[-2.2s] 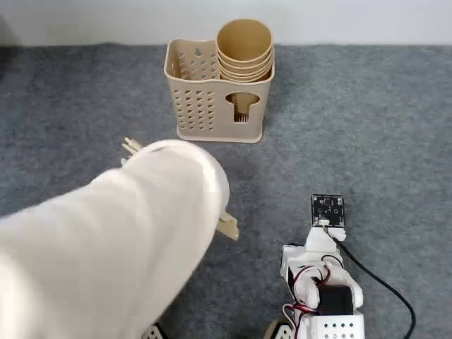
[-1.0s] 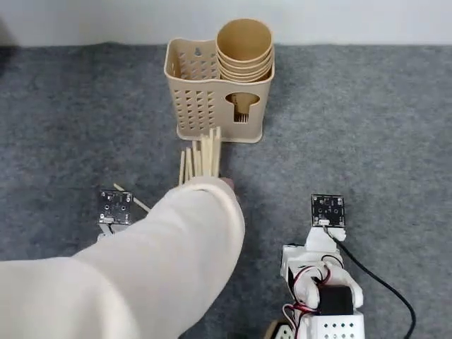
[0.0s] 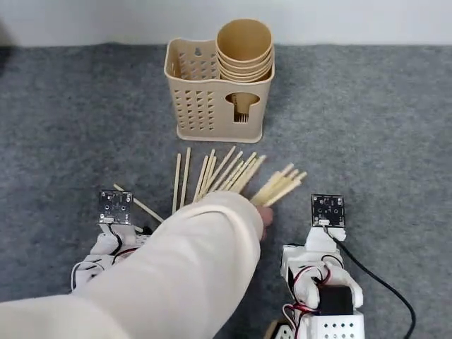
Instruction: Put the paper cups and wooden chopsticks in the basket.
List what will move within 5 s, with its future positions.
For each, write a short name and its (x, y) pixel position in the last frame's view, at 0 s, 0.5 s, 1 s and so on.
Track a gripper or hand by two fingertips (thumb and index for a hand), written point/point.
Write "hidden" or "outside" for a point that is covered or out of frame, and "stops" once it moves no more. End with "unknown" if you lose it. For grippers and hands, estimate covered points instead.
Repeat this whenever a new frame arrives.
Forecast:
brown paper cup: (244, 57) (244, 57) (244, 57) (244, 57) (244, 57) (244, 57) (244, 57) (244, 57) hidden hidden (16, 44)
brown paper cup: (244, 76) (244, 76) (244, 76) (244, 76) (244, 76) (244, 76) (244, 76) (235, 49) (220, 8) hidden hidden
hand on the right: (244, 206)/(266, 210) (250, 215)/(274, 222) (230, 191)/(263, 186) (208, 180)/(225, 172) (198, 178)/(214, 168) (214, 186)/(233, 181) (228, 136)/(250, 136) (209, 25)/(231, 22) (199, 4)/(223, 4) outside (4, 60)/(32, 48)

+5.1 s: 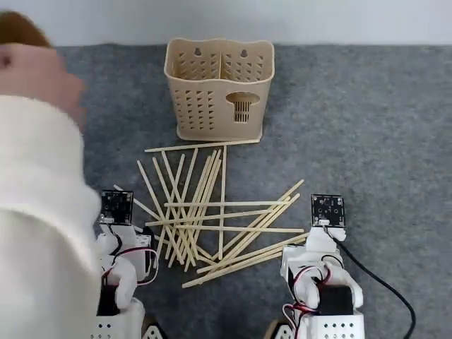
brown paper cup: (16, 44) (102, 86) (189, 129) (258, 162) stops
brown paper cup: hidden hidden hidden (118, 90) (144, 121) (169, 153) (174, 160) stops
brown paper cup: hidden hidden hidden hidden hidden (192, 145) (202, 188) (221, 203) (229, 208) (229, 208) (236, 208)
brown paper cup: hidden hidden hidden hidden hidden (18, 92) (25, 108) (30, 135) (79, 145) (158, 141) hidden
brown paper cup: hidden hidden hidden hidden hidden (13, 95) (14, 108) (13, 131) (32, 146) (65, 155) (98, 189)
hand on the left: outside outside outside (1, 104)/(8, 125) (1, 97)/(8, 136) (0, 90)/(8, 147) outside outside outside (41, 127)/(44, 173) (27, 154)/(45, 193)
hand on the right: (4, 60)/(32, 48) (38, 79)/(75, 61) (72, 98)/(118, 73) (103, 120)/(156, 90) (122, 154)/(177, 126) (141, 187)/(197, 161) (65, 152)/(114, 116) (9, 121)/(58, 98) (66, 129)/(106, 111) (155, 130)/(187, 101) (180, 184)/(207, 165)

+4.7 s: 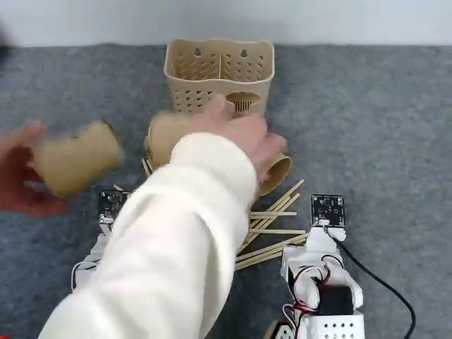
brown paper cup: (229, 208) (240, 209) (246, 210) stops
brown paper cup: (189, 140) hidden (189, 242) stops
brown paper cup: (78, 158) (111, 209) (113, 214) stops
hand on the left: (41, 127)/(44, 173) (17, 172)/(45, 206) outside outside outside outside outside outside outside outside outside
hand on the right: (191, 131)/(219, 97) (173, 220)/(199, 210) outside outside outside outside outside outside outside outside outside

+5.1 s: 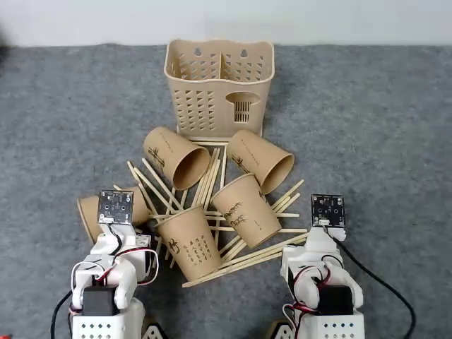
brown paper cup: (260, 161) (260, 161) (260, 161) (260, 161) (260, 161) (260, 161) (260, 161) (260, 161) (260, 161) (272, 152) (291, 137)
right gripper: (294, 246)/(299, 246) (294, 246)/(299, 246) (290, 219)/(295, 219) (322, 171)/(326, 172) (313, 151)/(317, 150) (286, 164)/(297, 167) (274, 168)/(289, 171) (269, 169)/(283, 166) (264, 176)/(276, 169) (268, 169)/(279, 164) (278, 154)/(289, 154)

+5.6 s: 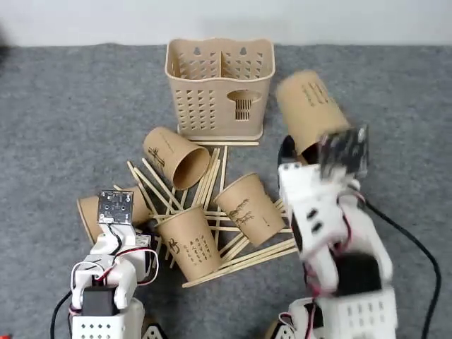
brown paper cup: (314, 119) (305, 84) (278, 47) (247, 46) (254, 27) (271, 38) (270, 41) (268, 44) (253, 62) (244, 73) (244, 73)
right gripper: (290, 136)/(301, 141) (282, 114)/(295, 113) (265, 75)/(276, 70) (247, 70)/(255, 61) (249, 55)/(258, 45) (266, 58)/(273, 48) (264, 59)/(271, 50) (263, 61)/(270, 52) (262, 64)/(271, 43) (275, 77)/(286, 56) (327, 97)/(342, 92)

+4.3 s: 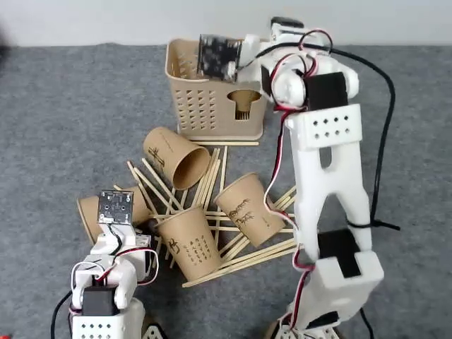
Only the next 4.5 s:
brown paper cup: (113, 214) (113, 214) (114, 216) (111, 213) (119, 226) (124, 232) stops
left gripper: (136, 237)/(141, 237) (136, 237)/(141, 237) (140, 233)/(148, 233) (130, 202)/(150, 202) (132, 156)/(154, 156) (96, 137)/(116, 132) (84, 154)/(100, 146) (106, 182)/(117, 176) (97, 198)/(108, 195) (80, 211)/(91, 211)
right gripper: (261, 66)/(271, 38) (295, 92)/(309, 83) (376, 106)/(392, 105) (397, 112)/(412, 112) (382, 112)/(397, 112) (376, 112)/(391, 112) (373, 115)/(389, 115) (369, 120)/(385, 120) (361, 124)/(376, 124) (351, 126)/(367, 127)

